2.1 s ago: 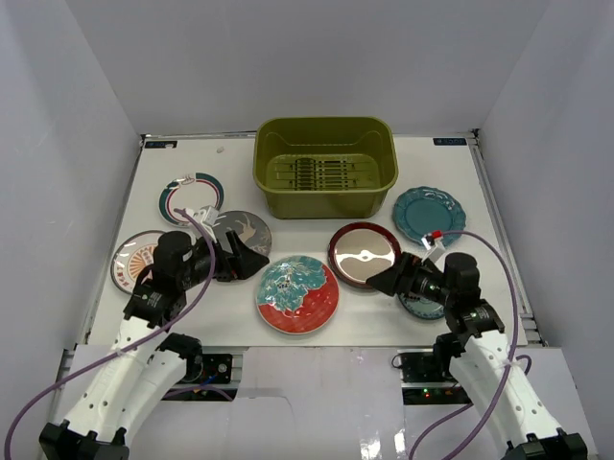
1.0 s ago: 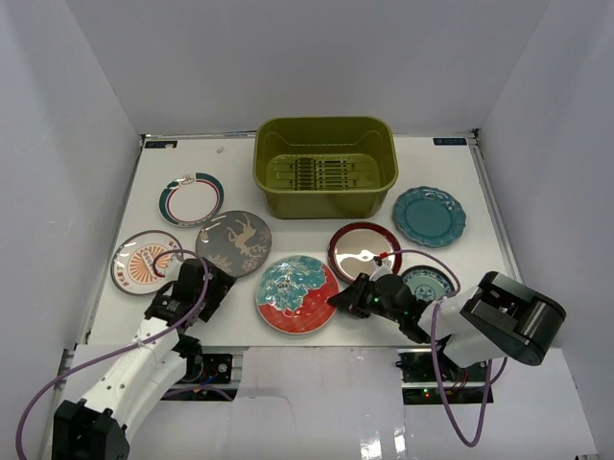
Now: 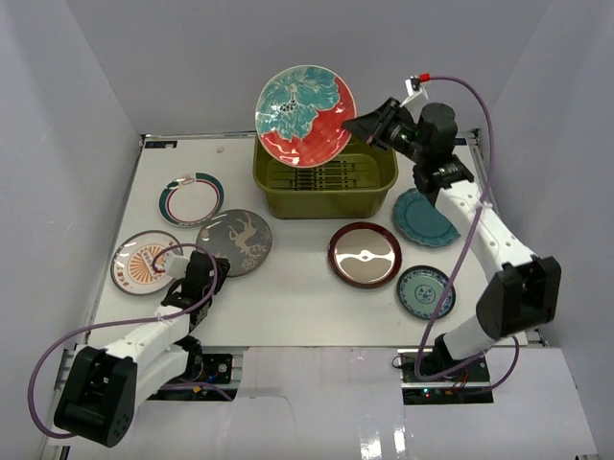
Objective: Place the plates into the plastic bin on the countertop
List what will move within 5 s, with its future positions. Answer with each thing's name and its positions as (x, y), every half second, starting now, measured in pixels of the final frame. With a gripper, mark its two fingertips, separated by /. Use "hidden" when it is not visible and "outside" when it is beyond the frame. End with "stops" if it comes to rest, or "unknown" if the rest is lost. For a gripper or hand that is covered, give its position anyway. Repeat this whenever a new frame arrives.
red and teal floral plate: (305, 116) (314, 146) (323, 173) (328, 178) stops
gray reindeer plate: (234, 242) (236, 241) (237, 239) (242, 242) (256, 256) (274, 260) (292, 248) (325, 122) (328, 152) (329, 165) (338, 172)
robot's left gripper: (218, 273)/(224, 260) (215, 271)/(224, 252) (215, 265)/(219, 257) (218, 264)/(219, 262) (230, 270)/(230, 269) (242, 266)/(242, 265) (251, 258)/(264, 250) (261, 252)/(277, 245) (290, 270)/(309, 263) (313, 270)/(334, 265) (325, 259)/(342, 256)
robot's right gripper: (344, 123)/(344, 123) (345, 151)/(345, 151) (341, 166)/(357, 170) (341, 155)/(362, 160) (330, 236)/(347, 237) (307, 271)/(322, 274) (311, 246)/(313, 246) (344, 116)/(347, 117) (343, 152)/(345, 153) (342, 162)/(348, 164) (342, 170)/(366, 172)

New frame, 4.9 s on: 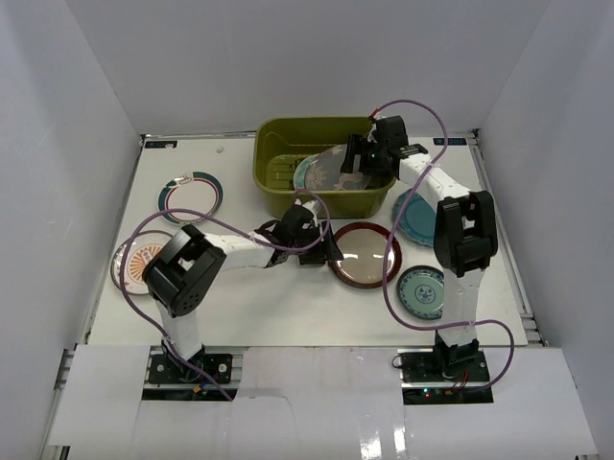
beige plate with dark red rim: (365, 255) (366, 255) (347, 269) (330, 276) (325, 274) (311, 252) (313, 168) (326, 154) (326, 167) (332, 172) (334, 172)
robot's left gripper: (324, 260)/(342, 257) (332, 252)/(336, 252) (320, 259)/(320, 259) (292, 276)/(292, 276) (293, 269)/(293, 269) (275, 249)/(293, 247) (248, 218)/(275, 219) (253, 239)/(282, 242) stops
robot's right gripper: (341, 170)/(365, 172) (349, 166)/(376, 159) (353, 155)/(358, 154) (347, 244)/(371, 238) (345, 262)/(356, 260) (342, 246)/(342, 246) (350, 142)/(350, 142) (357, 154)/(357, 154) (341, 158)/(358, 162) (351, 137)/(380, 140) (461, 215)/(470, 228)

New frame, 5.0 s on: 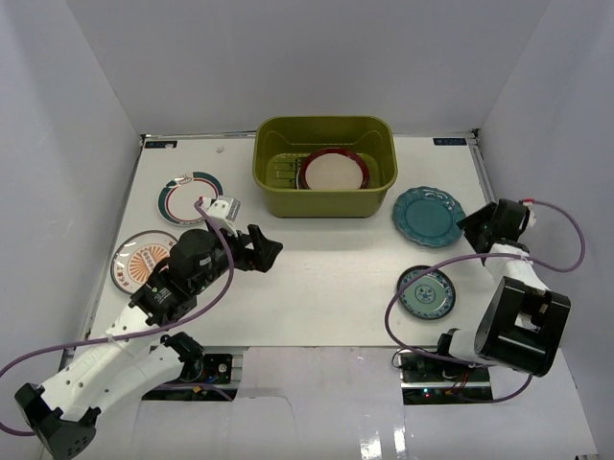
teal scalloped plate: (429, 217) (427, 213) (424, 192) (386, 100) (327, 158) (331, 162) (338, 171) stops
white plate with green and red rim: (190, 198) (190, 198) (190, 198) (190, 198) (190, 198) (190, 198) (190, 198) (190, 198) (192, 197) (198, 187) (204, 163)
robot's left gripper: (253, 237)/(281, 244) (253, 237)/(282, 244) (249, 236)/(278, 242) (247, 236)/(277, 240) (255, 242)/(284, 243) (240, 215)/(270, 209) (185, 205)/(201, 185) (152, 213)/(165, 193) (159, 207)/(168, 195) (170, 200)/(170, 200) (174, 175)/(174, 175)
robot's right gripper: (459, 221)/(469, 237) (444, 224)/(446, 236) (454, 222)/(454, 222) (409, 107)/(409, 107) (350, 157)/(350, 157) (342, 150)/(360, 157) (326, 143)/(353, 138) (328, 155)/(335, 153) (275, 224)/(279, 222) (252, 250)/(264, 247) (223, 269)/(237, 268)

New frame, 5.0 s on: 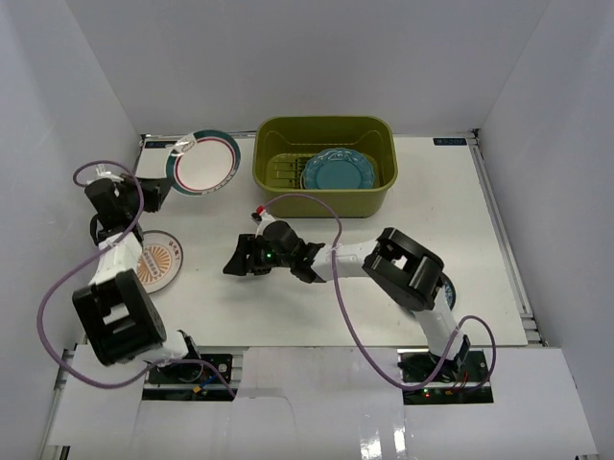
white plate with green and red rim: (202, 163) (252, 158) (260, 166) (263, 158) (261, 132) (304, 145) (323, 168) (333, 172) stops
white plate with orange sunburst: (147, 262) (147, 262) (147, 262) (177, 263) (245, 262) (352, 191) (358, 145) (337, 137) (330, 167) (335, 172) (335, 172)
robot's left gripper: (173, 179)/(173, 179) (215, 169)/(215, 169) (227, 176)/(227, 176) (226, 169)/(226, 169) (221, 134)/(221, 134) (270, 139)/(270, 139) (293, 164)/(297, 161) (269, 149)/(293, 138) (291, 171)/(314, 167) (367, 269)/(390, 277) (403, 288)/(404, 289)
robot's right gripper: (224, 269)/(238, 268) (185, 251)/(201, 254) (176, 251)/(183, 254) (197, 264)/(197, 264) (279, 253)/(279, 253) (391, 200)/(391, 200) (395, 150)/(395, 150) (371, 137)/(371, 137) (355, 157)/(366, 162) (373, 127)/(400, 133) (417, 152)/(422, 152)

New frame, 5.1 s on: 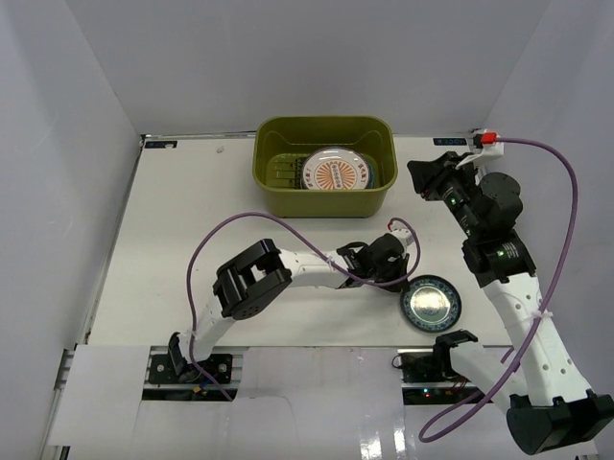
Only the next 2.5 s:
small blue patterned plate: (431, 304) (404, 225) (320, 129) (324, 170) (331, 175) (331, 175)
robot's left gripper: (406, 288)/(406, 288) (375, 211)/(375, 211) (288, 133)/(288, 133) (297, 163)/(304, 160) (279, 138)/(305, 131) (249, 171)/(271, 181)
robot's right gripper: (410, 161)/(416, 161) (425, 160)/(443, 157) (391, 174)/(405, 172) (371, 186)/(386, 183) (357, 191)/(378, 187) (394, 194)/(420, 186)

